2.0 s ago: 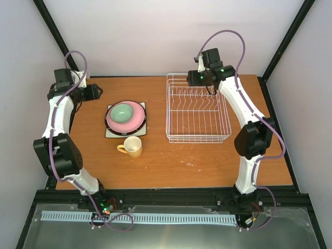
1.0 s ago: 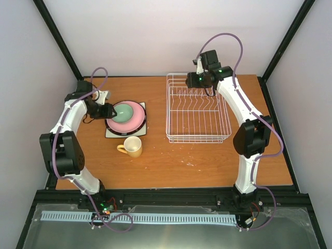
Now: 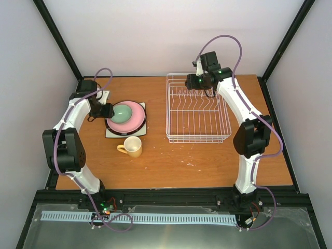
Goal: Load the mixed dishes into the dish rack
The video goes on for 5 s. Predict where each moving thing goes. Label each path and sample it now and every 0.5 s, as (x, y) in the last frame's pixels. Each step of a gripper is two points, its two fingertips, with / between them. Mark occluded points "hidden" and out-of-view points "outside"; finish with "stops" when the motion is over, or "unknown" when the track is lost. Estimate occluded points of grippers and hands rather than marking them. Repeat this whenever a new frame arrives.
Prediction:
green bowl: (120, 114) (122, 114) (125, 115) (133, 95) (151, 82) (162, 83) (166, 76) (166, 78) (165, 77) (166, 77) (173, 81)
robot's left gripper: (106, 114)/(114, 114) (110, 116)/(116, 116) (115, 115)/(116, 115) (122, 88)/(123, 88) (141, 76)/(141, 76) (157, 84)/(157, 84) (161, 77)/(161, 77) (163, 80)/(162, 79) (162, 79)/(162, 78) (162, 78)/(161, 77) (166, 82)/(164, 81)
robot's right gripper: (186, 84)/(196, 84) (187, 84)/(197, 84) (187, 84)/(198, 84) (185, 81)/(194, 82) (179, 82)/(179, 89) (186, 76)/(181, 85) (180, 75)/(175, 84) (176, 76)/(171, 84) (174, 77)/(171, 84) (174, 76)/(170, 82) (179, 78)/(176, 84)

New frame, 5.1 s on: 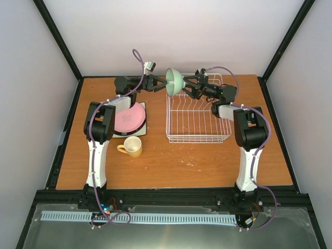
green bowl: (175, 82) (189, 78) (200, 68) (215, 120) (219, 123) (212, 123) (210, 126) stops
robot's left gripper: (167, 84)/(165, 82) (165, 74)/(163, 73) (143, 59)/(145, 58) (127, 67)/(133, 66) (120, 77)/(128, 76) (116, 83)/(125, 83) (120, 92)/(129, 95) (118, 109)/(128, 115) (115, 124)/(125, 131) (120, 135)/(129, 141) (126, 138)/(133, 144)
robot's right gripper: (184, 79)/(181, 86) (194, 83)/(191, 90) (207, 68)/(208, 73) (214, 121)/(224, 123) (218, 118)/(229, 118) (209, 118)/(220, 117) (208, 122)/(218, 121) (208, 120)/(218, 119) (205, 112)/(218, 111) (206, 109)/(220, 108) (208, 105)/(221, 104)

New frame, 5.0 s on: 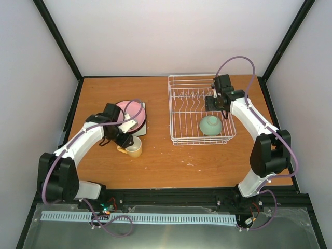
green bowl: (211, 126) (211, 126) (211, 127) (211, 127) (211, 127) (211, 128) (211, 129) (212, 131) (212, 133) stops
yellow mug: (132, 147) (139, 126) (151, 92) (156, 65) (155, 57) (156, 57) (156, 57) (158, 58) (159, 61) (159, 63) (165, 63)
robot's left gripper: (126, 138)/(133, 144) (132, 137)/(134, 138) (143, 86)/(144, 86) (151, 65)/(151, 65) (155, 58)/(155, 57) (157, 61)/(156, 61) (156, 60)/(155, 60) (157, 62)/(156, 61) (158, 65)/(158, 64) (160, 68)/(157, 64) (160, 67)/(160, 64)
robot's right gripper: (208, 105)/(221, 104) (208, 106)/(221, 105) (196, 95)/(208, 95) (181, 81)/(185, 82) (174, 77)/(178, 77) (168, 72)/(171, 71) (162, 72)/(164, 71) (161, 72)/(163, 72) (162, 72)/(162, 72) (162, 74)/(163, 74) (168, 72)/(168, 72)

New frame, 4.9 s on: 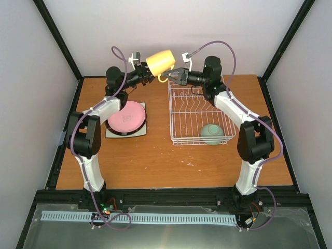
yellow mug: (161, 63) (179, 63) (187, 63) (199, 80) (198, 107) (192, 115) (191, 118) (191, 123) stops
robot's left gripper: (159, 68)/(159, 64) (157, 60)/(158, 59) (152, 63)/(155, 62) (135, 61)/(141, 60) (123, 76)/(130, 75) (117, 82)/(125, 80) (112, 90)/(121, 88) (110, 93)/(118, 91) (107, 110)/(113, 108) (108, 116)/(113, 114) (107, 116)/(112, 114)
robot's right gripper: (165, 73)/(166, 73) (183, 70)/(183, 70) (189, 72)/(190, 72) (201, 88)/(203, 88) (199, 120)/(201, 120) (195, 122)/(197, 121) (194, 128)/(196, 128) (192, 131)/(197, 129) (193, 129)/(201, 126) (193, 111)/(202, 107) (195, 110)/(204, 107)

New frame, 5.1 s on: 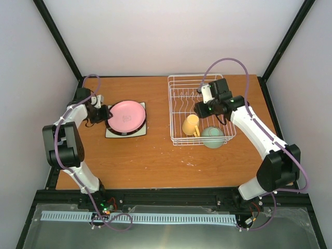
pink plate: (127, 116) (129, 117) (131, 112) (135, 95) (142, 78) (147, 77) (157, 75) (159, 77) (171, 81) (184, 85) (186, 90)
robot's left gripper: (107, 118)/(112, 116) (109, 121)/(113, 120) (114, 122)/(115, 122) (114, 94)/(115, 94) (124, 81)/(125, 81) (130, 82)/(130, 82) (139, 74)/(140, 74) (136, 75)/(149, 73) (100, 64)/(118, 61) (97, 72)/(116, 68) (97, 73)/(116, 69)
robot's right gripper: (195, 110)/(204, 106) (195, 109)/(204, 106) (195, 109)/(204, 106) (182, 92)/(190, 89) (165, 86)/(171, 87) (162, 75)/(165, 77) (168, 75)/(168, 76) (170, 76)/(171, 76) (201, 66)/(203, 66) (198, 82)/(200, 81) (195, 86)/(197, 86)

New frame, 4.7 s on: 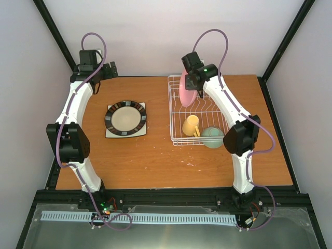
pink plate: (188, 87) (184, 93) (180, 99) (180, 98) stops
dark-rimmed beige plate: (126, 118) (126, 118) (126, 118) (126, 118) (126, 118) (126, 118) (126, 118) (126, 117) (127, 115) (126, 114) (126, 111)
robot's left gripper: (97, 72)/(116, 68) (98, 76)/(116, 72) (98, 79)/(117, 75) (97, 91)/(113, 85) (99, 95)/(114, 89) (102, 113)/(108, 110) (102, 118)/(109, 114) (106, 121)/(110, 118) (108, 117)/(110, 115) (107, 112)/(108, 111) (108, 108)/(109, 107)
robot's right gripper: (196, 84)/(198, 84) (191, 89)/(194, 89) (184, 95)/(192, 94) (181, 97)/(193, 96) (180, 88)/(193, 87) (190, 79)/(205, 79) (194, 83)/(208, 83) (195, 81)/(209, 81) (195, 82)/(208, 82) (178, 83)/(189, 81) (155, 91)/(162, 88)

